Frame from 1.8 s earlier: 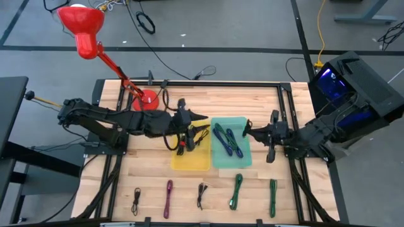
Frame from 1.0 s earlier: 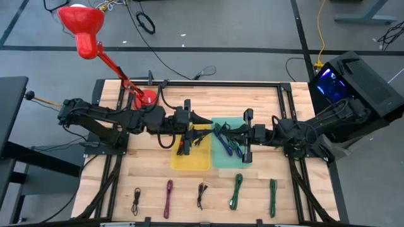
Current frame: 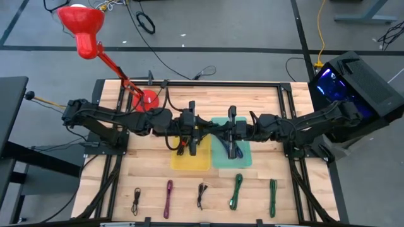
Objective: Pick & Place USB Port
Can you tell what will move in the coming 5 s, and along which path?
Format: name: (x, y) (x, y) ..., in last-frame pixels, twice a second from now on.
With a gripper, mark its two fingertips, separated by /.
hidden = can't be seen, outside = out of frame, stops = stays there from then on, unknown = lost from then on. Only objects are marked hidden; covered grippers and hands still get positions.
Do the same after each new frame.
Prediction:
small black USB cable: (209, 129) (203, 119) (195, 128) (191, 134) stops
robot's left gripper: (218, 126)/(218, 127) (209, 118)/(209, 119) (193, 133)/(193, 134) (187, 134)/(188, 135) (187, 130)/(192, 134) (162, 150)/(167, 154) (133, 178)/(141, 180) (130, 191)/(138, 192) (131, 198)/(140, 200) (136, 197)/(139, 197) (145, 185)/(146, 186)
robot's right gripper: (208, 131)/(208, 131) (212, 132)/(213, 128) (224, 125)/(225, 119) (223, 125)/(224, 119) (224, 126)/(224, 120) stops

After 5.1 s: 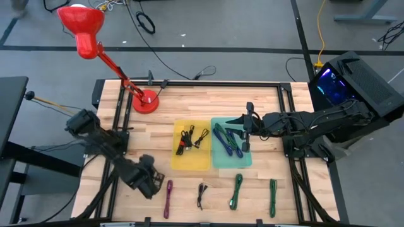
black USB cable: hidden hidden (188, 133) (197, 134) (196, 137) stops
maroon cable bundle: (168, 199) (168, 199) (168, 199) (168, 199) (168, 199) (168, 199) (168, 199) (168, 199) (167, 198) (162, 192) (167, 174)
robot's left gripper: (148, 176)/(149, 176) (163, 151)/(164, 151) (189, 132)/(190, 133) (198, 130)/(199, 131) (196, 126)/(201, 132) (184, 148)/(189, 153) (166, 176)/(173, 179) (165, 193)/(172, 195) (165, 191)/(169, 193) (164, 186)/(165, 186) (168, 163)/(169, 164)

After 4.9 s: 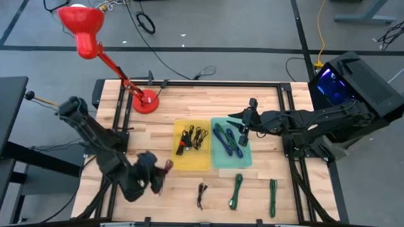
maroon cable bundle: (164, 177) (179, 160) (194, 143) (205, 129) (201, 129) (205, 131) (214, 125) (225, 138) (230, 143) stops
robot's left gripper: (167, 173)/(168, 173) (186, 133)/(186, 134) (206, 125)/(206, 127) (210, 124)/(210, 126) (204, 123)/(204, 124) (209, 127)/(209, 129) (205, 123)/(206, 127) (190, 118)/(191, 121) stops
robot's right gripper: (227, 121)/(229, 116) (210, 134)/(210, 128) (209, 132)/(208, 126) (208, 128)/(208, 127) (208, 128)/(208, 119) (208, 126)/(208, 116) (211, 117)/(211, 116) (221, 134)/(221, 133) (227, 135)/(228, 133) (230, 127)/(234, 121) (244, 170)/(246, 165)

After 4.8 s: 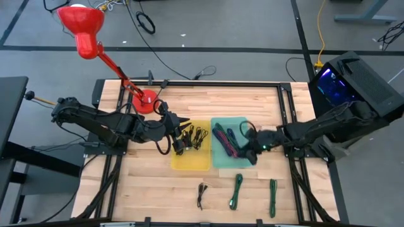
green cable bundle: (273, 198) (273, 198) (273, 198) (273, 198) (271, 198) (270, 198) (271, 198) (269, 186) (256, 159) (243, 145) (235, 142)
robot's right gripper: (237, 155)/(239, 150) (257, 184)/(259, 180) (273, 185)/(277, 183) (273, 185)/(277, 183) (275, 188)/(279, 185) (270, 187)/(275, 185) (263, 189)/(267, 186) (266, 177)/(267, 177) (252, 151)/(252, 151) (240, 131)/(241, 130) (233, 132)/(233, 131)

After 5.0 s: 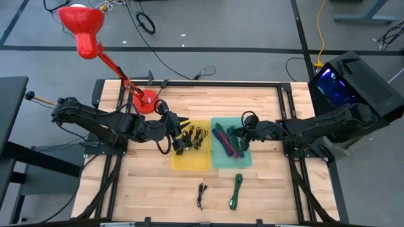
green cable bundle: (235, 142) (231, 140) (227, 138) stops
green cable bundle: (236, 192) (236, 192) (236, 192) (236, 192) (236, 192) (236, 192) (236, 192) (237, 192) (236, 191) (231, 182) (220, 165)
robot's right gripper: (233, 132)/(233, 131) (228, 144)/(229, 138) (229, 182)/(227, 175) (225, 192)/(222, 185) (234, 198)/(230, 192) (237, 199)/(233, 192) (238, 198)/(234, 192) (238, 198)/(234, 192) (236, 194)/(235, 191) (230, 193)/(230, 193) (217, 169)/(217, 169)

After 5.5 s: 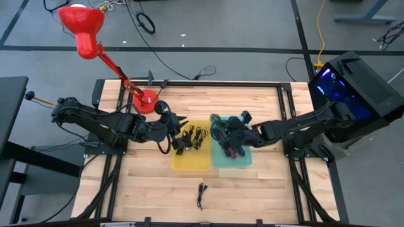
robot's left gripper: (187, 117)/(188, 121) (187, 118)/(188, 121) (187, 118)/(188, 121) (192, 141)/(193, 143) (196, 180)/(198, 182) (197, 189)/(200, 191) (200, 192)/(202, 194) (201, 192)/(203, 194) (204, 192)/(204, 192) (207, 188)/(207, 188) (192, 153)/(192, 153)
robot's right gripper: (222, 124)/(222, 124) (230, 127)/(230, 127) (225, 129)/(228, 126) (226, 121)/(230, 116) stops

